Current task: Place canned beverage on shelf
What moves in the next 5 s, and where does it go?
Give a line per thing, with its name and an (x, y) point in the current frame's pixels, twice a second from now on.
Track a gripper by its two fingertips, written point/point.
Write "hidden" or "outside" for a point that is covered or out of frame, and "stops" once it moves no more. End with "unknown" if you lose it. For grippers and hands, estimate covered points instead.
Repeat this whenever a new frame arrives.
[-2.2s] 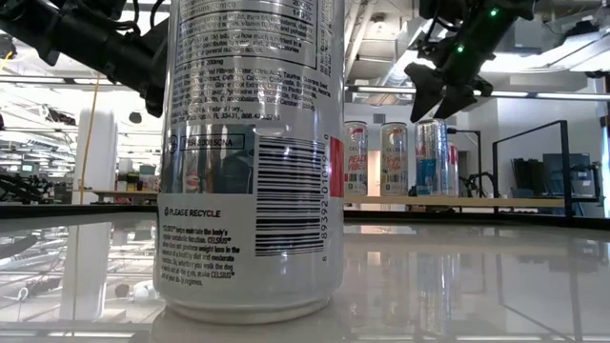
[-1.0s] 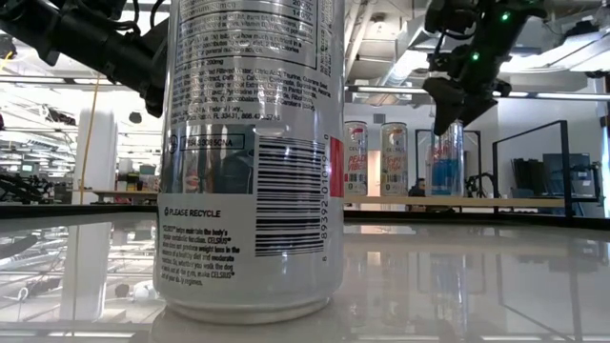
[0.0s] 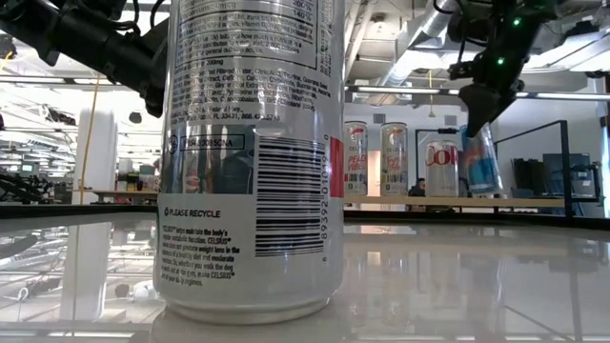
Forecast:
robot's right gripper: (469, 135)/(480, 129) (472, 138)/(482, 134) (477, 139)/(486, 136) (477, 140)/(486, 136) (476, 140)/(486, 137) (469, 124)/(479, 121) (454, 103)/(465, 108) (473, 132)/(474, 131) (481, 140)/(481, 140) (489, 140)/(489, 140) (498, 140)/(498, 139)

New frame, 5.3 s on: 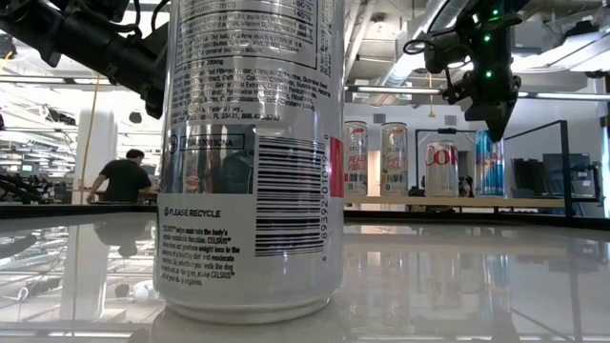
robot's right gripper: (501, 138)/(501, 138) (500, 139)/(500, 139) (498, 140)/(498, 140) (494, 143)/(494, 143) (500, 151)/(500, 151) (482, 147)/(482, 147) (482, 147)/(482, 147) (483, 147)/(483, 147) (484, 147)/(484, 147) (491, 148)/(491, 148) (485, 146)/(485, 145)

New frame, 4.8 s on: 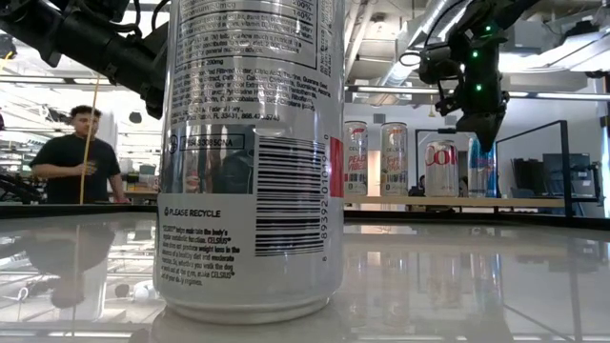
robot's left gripper: (219, 117)/(227, 109) (228, 102)/(231, 90) (202, 21)/outside outside outside outside outside outside outside outside outside
robot's right gripper: (489, 150)/(489, 150) (475, 126)/(476, 126) (467, 93)/(467, 93) (457, 79)/(457, 79) (458, 72)/(457, 72) (458, 71)/(458, 71) (458, 71)/(458, 71) stops

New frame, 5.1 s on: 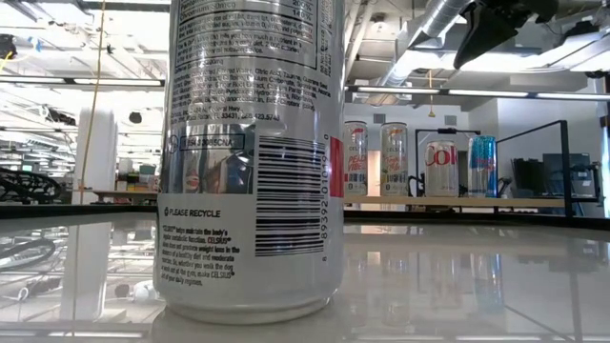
robot's left gripper: outside (117, 84)/(129, 62) (231, 104)/(254, 88) (254, 115)/(278, 105) (260, 130)/(287, 118) (268, 119)/(296, 103) (246, 71)/(250, 69) (235, 72)/(238, 63) (198, 109)/(193, 98) (168, 158)/(170, 144) (161, 171)/(164, 156)
robot's right gripper: (455, 68)/(454, 68) (476, 60)/(475, 60) (489, 62)/(489, 62) (488, 61)/(488, 61) (488, 61)/(488, 61) (488, 61)/(488, 61) (467, 40)/(466, 40) (395, 37)/(394, 37) (344, 18)/(343, 19) (342, 34)/(337, 43) (299, 61)/(306, 77)

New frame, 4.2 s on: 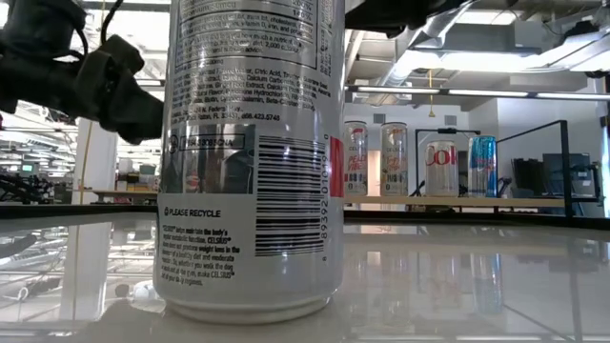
robot's left gripper: (188, 130)/(182, 117) (161, 170)/(165, 156) (159, 173)/(162, 159) stops
robot's right gripper: (345, 23)/(344, 25) (323, 34)/(318, 47) (280, 76)/(294, 91) (276, 78)/(305, 98) (279, 80)/(307, 98) (279, 81)/(307, 98) (280, 81)/(307, 98) (283, 88)/(310, 102) (278, 104)/(309, 116) (275, 116)/(306, 125) (282, 117)/(306, 124)

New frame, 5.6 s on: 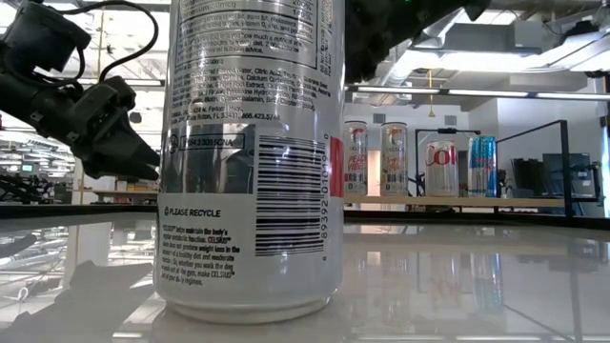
blue and silver Red Bull can: hidden hidden hidden hidden hidden hidden (456, 87) (491, 124) (503, 137) (507, 150) (505, 153)
robot's right gripper: (298, 62)/(307, 83) (277, 73)/(274, 92) (268, 76)/(265, 96) (252, 94)/(252, 111) (259, 106)/(258, 119) (320, 19)/(316, 38) (451, 46)/(452, 54) (479, 87)/(487, 89) (485, 110)/(498, 110) (486, 124)/(501, 125) (488, 124)/(502, 125)

